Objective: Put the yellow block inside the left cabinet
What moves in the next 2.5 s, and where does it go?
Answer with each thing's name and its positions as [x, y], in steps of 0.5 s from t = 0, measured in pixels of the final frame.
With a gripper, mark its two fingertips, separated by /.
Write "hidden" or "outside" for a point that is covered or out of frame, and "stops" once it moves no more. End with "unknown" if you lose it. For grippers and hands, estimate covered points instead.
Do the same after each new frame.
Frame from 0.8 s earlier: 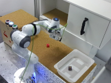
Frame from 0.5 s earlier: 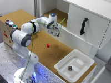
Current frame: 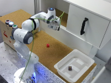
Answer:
gripper: [55, 26]/[53, 26] [58, 22]/[55, 22] [60, 21]/[58, 20] [61, 20]/[58, 20] [61, 20]/[56, 18] [59, 21]/[53, 19]

